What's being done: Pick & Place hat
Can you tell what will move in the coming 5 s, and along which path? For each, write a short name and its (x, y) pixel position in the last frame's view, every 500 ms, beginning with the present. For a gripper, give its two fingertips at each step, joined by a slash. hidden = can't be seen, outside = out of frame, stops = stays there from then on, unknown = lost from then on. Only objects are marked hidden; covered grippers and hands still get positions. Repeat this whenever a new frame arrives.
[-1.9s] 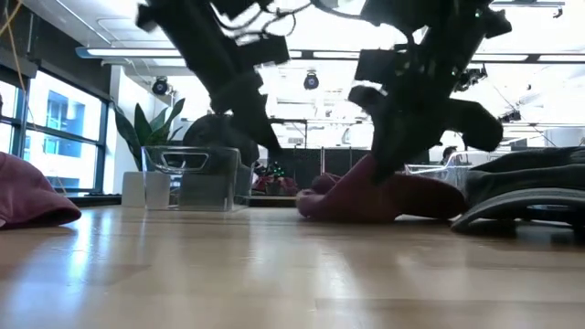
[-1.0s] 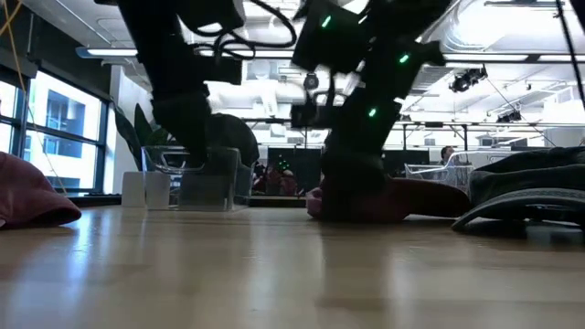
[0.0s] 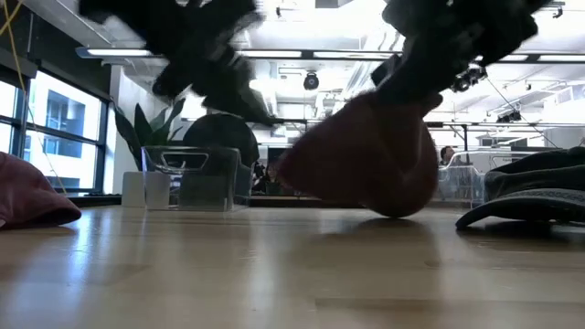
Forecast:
dusty red baseball cap: (364, 155) (364, 155) (364, 154) (364, 153) (363, 148) (350, 137) (336, 127) (341, 108) (425, 64) (441, 104) (445, 118)
robot's left gripper: (276, 126)/(274, 131) (327, 110)/(319, 112) (317, 157)/(308, 162) (303, 170)/(303, 170) (285, 137)/(285, 137) (283, 77)/(283, 77) (285, 72)/(284, 72) (279, 41)/(272, 34) (261, 6)/outside (262, 11)/outside (255, 26)/(249, 13)
robot's right gripper: (367, 109)/(366, 109) (376, 105)/(376, 105) (374, 102)/(374, 103) (375, 102)/(374, 103) (378, 95)/(374, 99) (366, 21)/(355, 37) (322, 87)/(321, 86) (339, 34)/(337, 36) (407, 19)/(407, 19) (421, 70)/(421, 70) (441, 103)/(441, 103)

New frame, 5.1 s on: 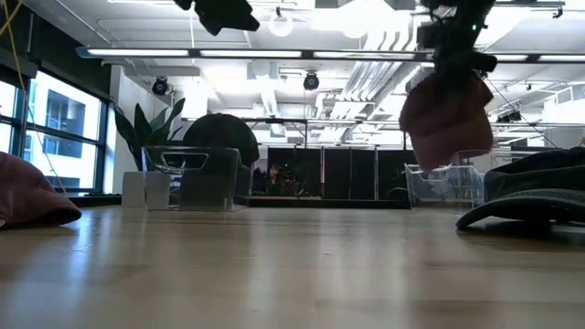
dusty red baseball cap: (446, 121) (442, 133) (440, 151) (449, 154) (454, 157) (455, 161) (447, 148) (439, 141) (438, 155) (437, 152) (437, 144)
robot's left gripper: (256, 27)/(250, 14) (255, 30)/(249, 18) (255, 30)/(249, 18) (257, 28)/(251, 16) (257, 29)/(251, 17) (256, 30)/(251, 19) (256, 31)/(250, 20) (255, 31)/(250, 20) (255, 36)/(249, 26) (254, 36)/(248, 26) (284, 10)/outside
robot's right gripper: (436, 94)/(436, 94) (433, 113)/(433, 113) (420, 122)/(419, 120) (436, 124)/(433, 122) (432, 127)/(430, 126) (439, 135)/(432, 132) (425, 127)/(424, 126) (424, 119)/(422, 119) (424, 126)/(416, 122) (414, 121)/(410, 118) (414, 108)/(414, 108)

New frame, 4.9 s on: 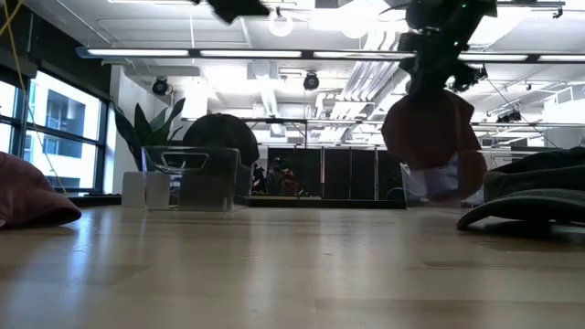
dusty red baseball cap: (435, 144) (444, 140) (446, 129) (447, 127) (444, 136) (438, 138) (439, 142) (440, 146) (434, 154) (428, 163) (422, 175)
clear plastic bin: (475, 181) (473, 181) (469, 181) (464, 181) (462, 181) (457, 181) stops
robot's left gripper: (268, 17)/(259, 5) (349, 16)/(353, 14) (394, 70)/(398, 67) (410, 104)/(413, 107) (412, 94)/(413, 94) (397, 95)/(397, 95) (394, 100)/(394, 100) (401, 100)/(401, 100) (396, 104)/(396, 104) (394, 126)/(396, 124) (377, 115)/(384, 108)
robot's right gripper: (407, 109)/(407, 109) (418, 102)/(418, 102) (414, 82)/(413, 83) (417, 79)/(417, 79) (436, 86)/(433, 86) (436, 86)/(431, 86) (442, 118)/(439, 115) (444, 108)/(443, 106) (431, 90)/(429, 93) (427, 141)/(428, 140) (429, 136)/(431, 134)

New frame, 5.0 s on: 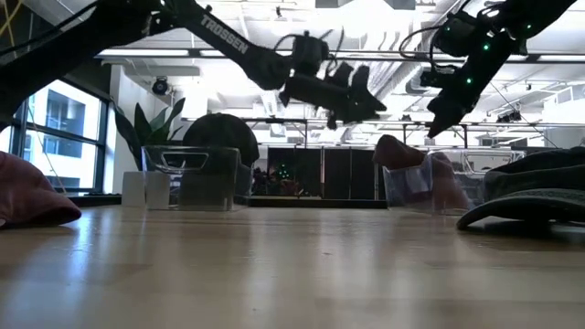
dark grey baseball cap: (535, 186) (535, 186) (535, 186) (535, 188) (532, 192) (497, 177) (367, 113) (377, 133) (355, 110) (356, 117) (336, 122)
robot's left gripper: (377, 115)/(384, 108) (364, 62)/(366, 57) (332, 134)/(332, 134) (289, 137)/(289, 137) (281, 146)/(281, 146) (293, 119)/(293, 119) outside (359, 26)/(358, 20) (351, 26)/(326, 5) (330, 14)/(325, 9) (305, 19)/(304, 18)
robot's right gripper: (429, 136)/(431, 134) (410, 95)/(413, 96) (462, 86)/(462, 86) (566, 120)/(568, 124) (576, 176)/(581, 177) (515, 137)/(515, 139) (406, 10)/(406, 13) (385, 8)/(383, 13) outside outside/(376, 0) (378, 41)/(350, 65)

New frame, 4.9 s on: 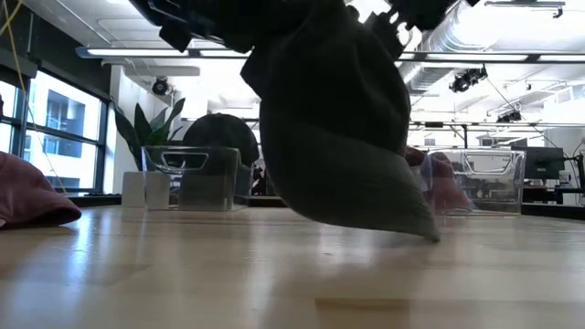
dark grey baseball cap: (336, 122) (336, 119) (346, 91) (343, 98) (341, 104) (335, 121) (335, 131) (344, 126) (335, 87) (283, 73) (239, 65)
robot's left gripper: (304, 18)/(303, 18) (304, 28)/(303, 27) outside outside outside outside (342, 45)/(323, 26) (339, 61)/(318, 42) (332, 11)/(331, 9) (281, 8)/(281, 8) (245, 21)/(245, 21)
robot's right gripper: (393, 9)/(362, 46) (394, 48)/(351, 80) outside (397, 19)/(366, 51) outside/(414, 14) (375, 38)/(373, 40) (364, 47)/(364, 47) (372, 22)/(371, 23) (382, 9)/(380, 11) (415, 50)/(402, 61) (379, 24)/(377, 30)

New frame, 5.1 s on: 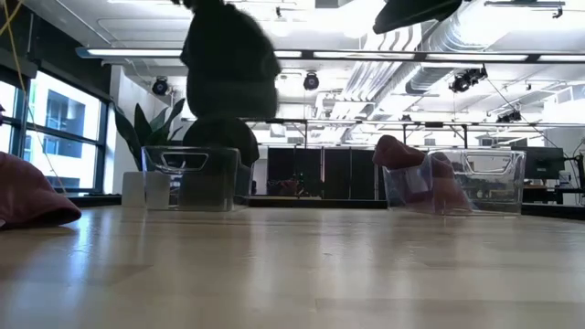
dark grey baseball cap: (230, 64) (215, 128) (212, 154) stops
dusty red baseball cap: (23, 192) (23, 192) (23, 192) (23, 192) (23, 192) (23, 192) (154, 201) (192, 200) (210, 209) (335, 110) (340, 108)
robot's left gripper: (238, 30)/(238, 30) (221, 96)/(221, 96) (221, 117)/(220, 119) (218, 107)/(217, 111) (181, 87)/(181, 76) outside (202, 114)/(203, 88) (181, 144)/(180, 130) (179, 198)/(179, 189) (240, 95)/(231, 75) outside
robot's right gripper: (378, 25)/(376, 31) (377, 24)/(375, 30) (371, 17)/(369, 23) (373, 11)/(370, 20) (373, 11)/(370, 20) (378, 6)/(371, 16) outside (302, 134)/(313, 148) (282, 187)/(285, 194) outside outside

